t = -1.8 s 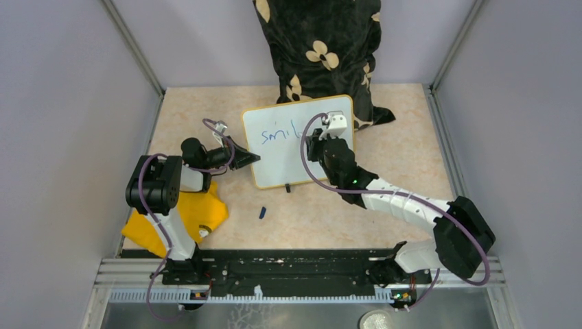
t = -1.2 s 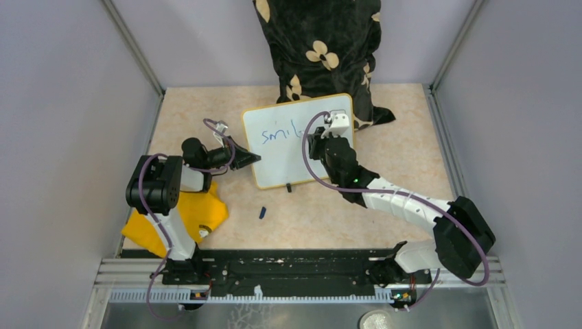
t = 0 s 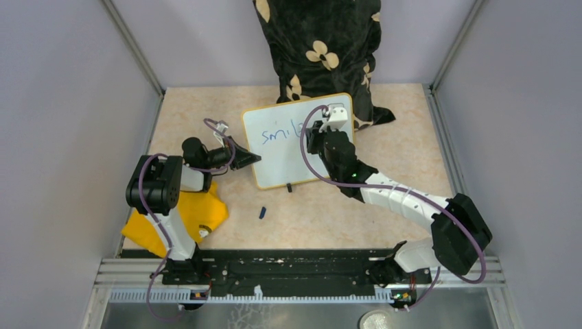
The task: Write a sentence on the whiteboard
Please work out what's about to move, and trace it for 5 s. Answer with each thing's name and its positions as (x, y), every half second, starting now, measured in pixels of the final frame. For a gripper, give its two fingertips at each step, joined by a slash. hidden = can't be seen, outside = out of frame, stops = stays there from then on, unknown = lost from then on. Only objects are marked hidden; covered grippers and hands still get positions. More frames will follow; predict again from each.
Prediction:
whiteboard marker: (309, 131) (312, 138) (316, 139) (308, 137) (300, 134) (292, 132) (301, 131) (310, 130) (320, 131) (328, 141) (324, 141)
robot's right gripper: (308, 129)/(310, 128) (310, 137)/(312, 137) (316, 137)/(318, 137) (312, 137)/(315, 137) (295, 132)/(298, 132) (293, 132)/(295, 131) (293, 131)/(295, 130) (293, 130)/(296, 130) (320, 126)/(322, 126) (326, 138)/(328, 138) (322, 139)/(324, 139)

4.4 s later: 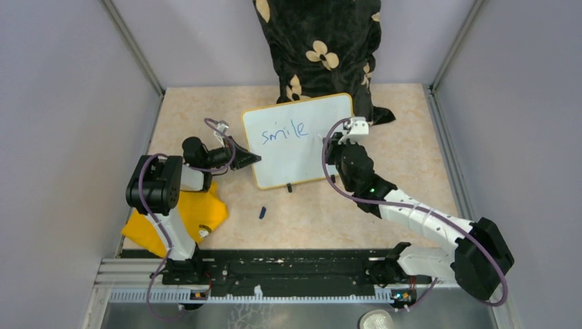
whiteboard marker: (328, 141) (324, 141) (323, 141) (321, 142) (307, 158) (288, 167) (272, 173) (264, 176) stops
robot's right gripper: (326, 138)/(328, 138) (322, 139)/(325, 138) (321, 138)/(323, 138) (320, 141)/(322, 141) (302, 155)/(305, 154) (286, 168)/(288, 167) (273, 173)/(275, 172) (275, 173)/(277, 172) (274, 172)/(276, 171) stops

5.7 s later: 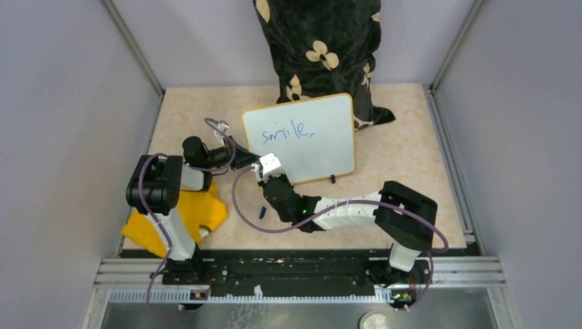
whiteboard marker: (263, 173) (265, 174) (265, 176) (269, 171) (276, 164) (277, 162) (276, 165) (278, 167) stops
robot's right gripper: (271, 172)/(272, 171) (275, 175)/(277, 174) (273, 178)/(275, 177) (272, 176)/(273, 175) (281, 158)/(283, 157) (277, 161)/(279, 160) (279, 165)/(281, 164) (280, 170)/(282, 170) (284, 174)/(286, 173) (287, 172)/(289, 171) (279, 169)/(280, 168)

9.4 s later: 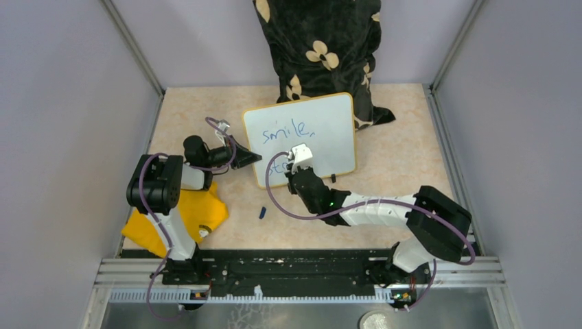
whiteboard marker: (291, 168) (292, 168) (293, 167) (293, 165) (293, 165) (295, 163) (296, 165) (300, 165) stops
robot's right gripper: (291, 170)/(293, 169) (293, 170)/(295, 169) (294, 168)/(296, 167) (294, 168)/(296, 167) (294, 166)/(296, 165) (295, 164)/(297, 163) (295, 166)/(297, 165) (298, 167)/(300, 167) (298, 163)/(300, 163) stops

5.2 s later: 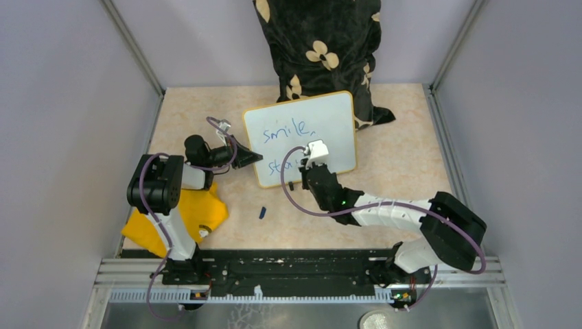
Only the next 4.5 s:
whiteboard marker: (305, 164) (311, 160) (309, 156) (308, 158) (307, 163) (305, 168) (303, 166) (326, 160) (325, 162) (319, 158)
robot's right gripper: (303, 165)/(305, 165) (308, 159)/(310, 159) (307, 157)/(309, 156) (306, 158)/(308, 158) (308, 167)/(310, 167) (299, 175)/(301, 174) (298, 172)/(300, 171) (319, 155)/(321, 154) stops

